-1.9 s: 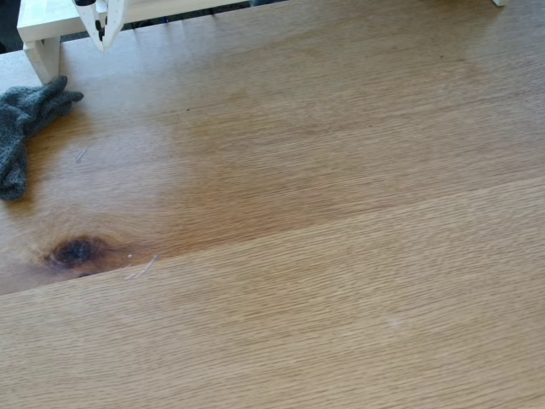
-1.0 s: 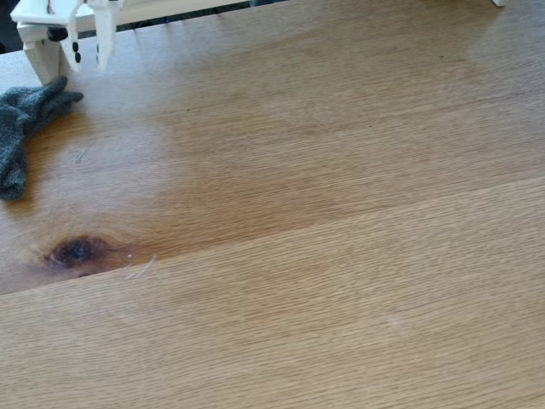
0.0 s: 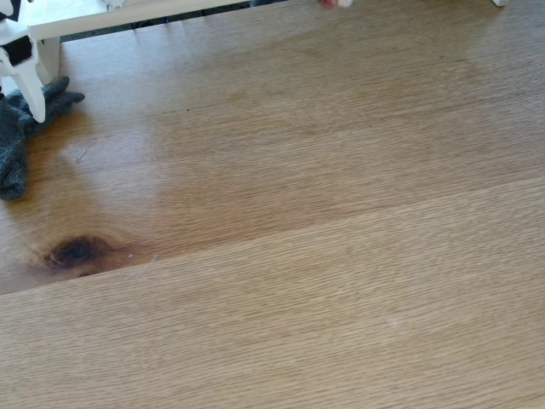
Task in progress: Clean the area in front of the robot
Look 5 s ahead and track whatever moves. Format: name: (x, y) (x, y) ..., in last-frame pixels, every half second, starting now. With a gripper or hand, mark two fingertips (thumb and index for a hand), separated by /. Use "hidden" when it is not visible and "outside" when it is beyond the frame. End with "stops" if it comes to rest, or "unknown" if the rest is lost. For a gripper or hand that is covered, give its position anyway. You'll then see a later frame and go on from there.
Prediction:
dark grey knit glove: (24, 128) (17, 124) (10, 119) (91, 128) (142, 152) (89, 154) (44, 135) (166, 141) (227, 204) (154, 243) (94, 267)
white robot gripper: (0, 112)/(41, 122) (0, 108)/(22, 112) (0, 104)/(3, 102) (75, 104)/(85, 103) (124, 136)/(135, 135) (77, 139)/(87, 139) (34, 118)/(44, 119) (135, 122)/(151, 117) (191, 187)/(207, 181) (128, 228)/(142, 223) (77, 254)/(89, 250)
human hand: (342, 0)/(329, 6) outside outside outside (485, 30)/(473, 49) (390, 7)/(382, 26) outside outside (543, 38)/(543, 72) (487, 43)/(482, 76) (461, 37)/(454, 67)

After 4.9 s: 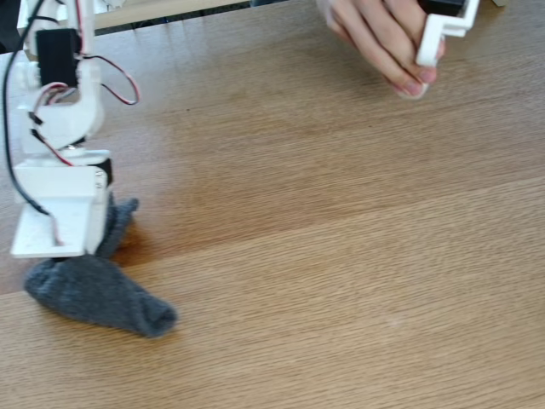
dark grey knit glove: (95, 274) (89, 237) (216, 251) (61, 260) (53, 213) (44, 166) (37, 128) stops
white robot gripper: (78, 260)/(90, 256) (73, 232)/(86, 228) (178, 235)/(192, 230) (49, 239)/(60, 236) (31, 186)/(55, 184) (14, 133)/(50, 132) (5, 86)/(38, 87) (100, 41)/(110, 40) (129, 31)/(135, 27) (119, 39)/(124, 35) (107, 49)/(112, 45)
human hand: (440, 47)/(431, 78) (543, 0)/(543, 20) (543, 72)/(543, 101) (439, 2)/(436, 15) outside outside outside outside outside outside outside

